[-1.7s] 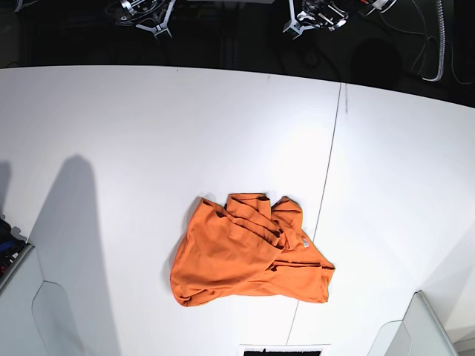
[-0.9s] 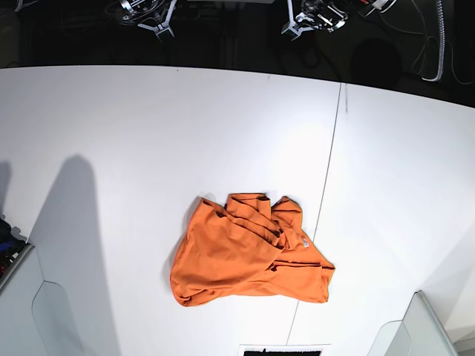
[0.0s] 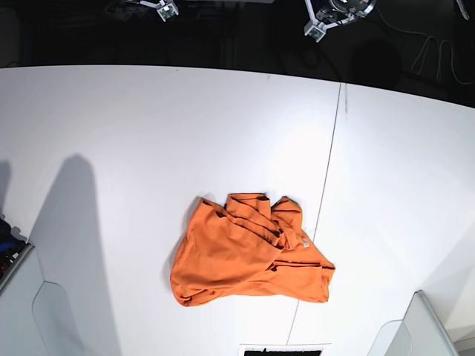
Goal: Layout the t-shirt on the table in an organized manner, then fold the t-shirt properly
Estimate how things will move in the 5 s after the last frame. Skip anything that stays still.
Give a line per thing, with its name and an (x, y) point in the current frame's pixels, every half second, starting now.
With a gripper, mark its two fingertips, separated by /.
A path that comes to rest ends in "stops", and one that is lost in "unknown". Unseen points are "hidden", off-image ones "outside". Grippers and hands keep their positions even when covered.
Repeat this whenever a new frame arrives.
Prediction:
orange t-shirt: (248, 254) (248, 254) (248, 254) (248, 254) (248, 254) (255, 255) (250, 248) (231, 233) (225, 226) (223, 225) (222, 228)
robot's left gripper: (305, 14)/(298, 9) (325, 34)/(317, 28) (368, 83)/(352, 71) (358, 183)/(336, 165) (331, 243)/(307, 229) (281, 238)/(269, 230) (313, 267)/(311, 265) (307, 213)/(291, 189) (334, 228)/(313, 209) (306, 208)/(283, 190) (297, 215)/(275, 195)
robot's right gripper: (176, 1)/(166, 6) (161, 15)/(150, 22) (169, 83)/(156, 91) (203, 182)/(176, 189) (219, 232)/(194, 236) (205, 231)/(204, 231) (159, 248)/(158, 249) (83, 247)/(61, 242) (161, 217)/(140, 216) (208, 180)/(185, 184) (223, 195)/(200, 201)

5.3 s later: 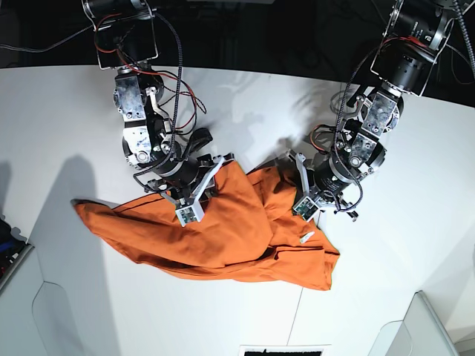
orange t-shirt: (221, 230) (215, 217) (234, 204) (241, 200) (241, 200) (241, 200) (241, 201) (239, 204) (237, 209) (235, 213) (235, 213)
robot's left gripper: (285, 201)/(284, 201) (290, 205)/(290, 205) (336, 280)/(335, 280) (337, 262)/(311, 251) (357, 238)/(333, 226) (352, 187)/(329, 173) (356, 182)/(332, 169) (356, 184)/(332, 170) (357, 175)/(333, 161) (357, 174)/(333, 160) (380, 192)/(357, 176)
robot's right gripper: (216, 197)/(207, 199) (221, 191)/(220, 191) (160, 230)/(158, 231) (134, 240)/(102, 239) (142, 195)/(110, 195) (236, 186)/(204, 206) (300, 172)/(278, 199) (287, 209)/(286, 211) (237, 300)/(234, 301) (165, 329)/(130, 327) (167, 254)/(130, 253)

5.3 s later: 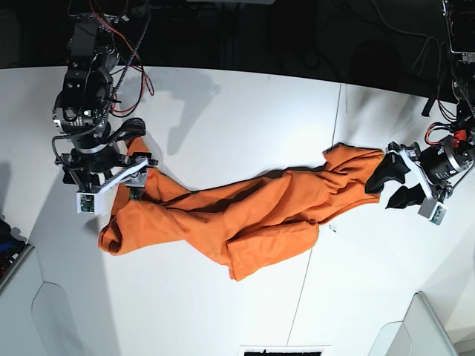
orange t-shirt: (235, 213) (235, 213) (233, 214) (229, 216) (230, 216) (236, 213) (237, 197) (225, 179) (220, 171) stops
robot's left gripper: (387, 208)/(362, 192) (356, 227)/(330, 209) (334, 233)/(311, 209) (309, 221)/(298, 210) (313, 216)/(303, 205) (314, 212)/(313, 211) (350, 206)/(349, 205) (345, 206)/(333, 196) (345, 245)/(327, 229) (334, 241)/(315, 224) (300, 223)/(284, 199)
robot's right gripper: (130, 206)/(96, 200) (134, 183)/(106, 174) (143, 198)/(116, 190) (139, 194)/(119, 188) (132, 203)/(109, 193) (138, 199)/(137, 199) (97, 174)/(96, 173) (81, 137)/(61, 131) (67, 180)/(44, 174) (93, 188)/(70, 187) (79, 186)/(75, 186)

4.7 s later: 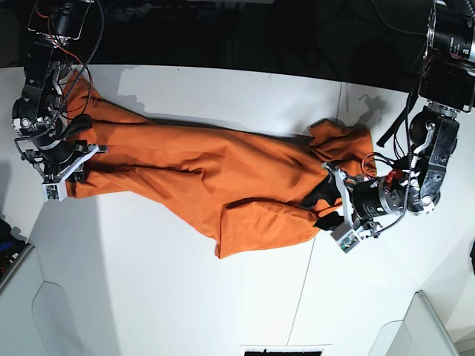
orange t-shirt: (220, 171) (220, 171) (220, 171) (220, 171) (220, 171) (216, 181) (209, 194) stops
robot's left gripper: (314, 228)/(297, 207) (273, 227)/(258, 202) (249, 215)/(241, 187) (254, 223)/(245, 196) (252, 219)/(245, 198) (266, 275)/(266, 274) (313, 302)/(296, 288) (326, 275)/(308, 258) (368, 214)/(348, 200) (345, 154)/(326, 142) (338, 165)/(318, 150)
robot's right gripper: (79, 186)/(74, 186) (79, 186)/(75, 186) (80, 185)/(76, 185) (80, 185)/(76, 185) (80, 185)/(76, 185) (70, 189)/(69, 189) (46, 217)/(31, 214) (36, 204)/(14, 196) (35, 145)/(16, 138) (35, 114)/(16, 111) (35, 128)/(17, 123)

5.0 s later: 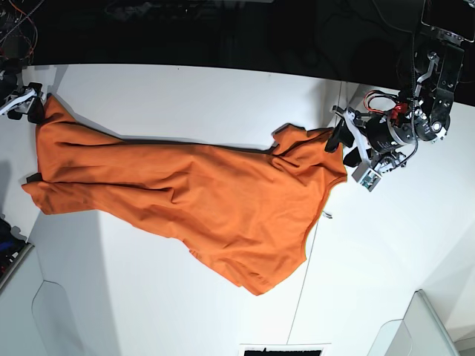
orange t-shirt: (206, 193) (204, 194) (203, 194) (203, 194) (205, 194) (206, 192) (206, 190) (207, 188) (208, 186) stops
robot's left gripper: (338, 165)/(318, 150) (331, 172)/(312, 156) (325, 174)/(306, 157) (325, 175)/(305, 159) (320, 209)/(300, 192) (177, 150)/(167, 122) (107, 165)/(95, 139) (126, 177)/(113, 155) (160, 218)/(144, 199) (170, 248)/(154, 229) (172, 260)/(155, 238)
robot's right gripper: (35, 128)/(17, 123) (18, 133)/(3, 127) (37, 128)/(22, 124) (45, 130)/(33, 127) (48, 120)/(47, 120) (51, 111)/(50, 111) (56, 104)/(55, 104) (62, 71)/(61, 71) (71, 63)/(70, 64) (86, 60)/(65, 69) (41, 120)/(21, 122)

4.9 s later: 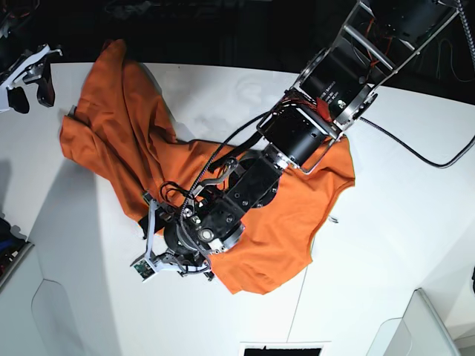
orange t-shirt: (209, 184) (209, 184) (202, 190) (202, 193) (202, 196) (200, 197) (189, 193) (182, 191) stops
robot's left gripper: (158, 259)/(141, 238) (274, 238)/(253, 221) (352, 193)/(331, 181) (356, 189)/(336, 174) (338, 213)/(319, 197) (328, 202)/(310, 191) (356, 219)/(340, 208) (294, 165)/(282, 140) (269, 150)/(252, 127) (245, 138)/(229, 117) (251, 138)/(249, 136)
robot's right gripper: (45, 111)/(23, 115) (61, 143)/(61, 143) (74, 185)/(74, 185) (49, 232)/(49, 232) (83, 163)/(83, 163) (76, 152)/(76, 152) (35, 167)/(35, 167) (47, 187)/(47, 187) (82, 169)/(82, 169) (92, 181)/(91, 181) (134, 187)/(134, 187)

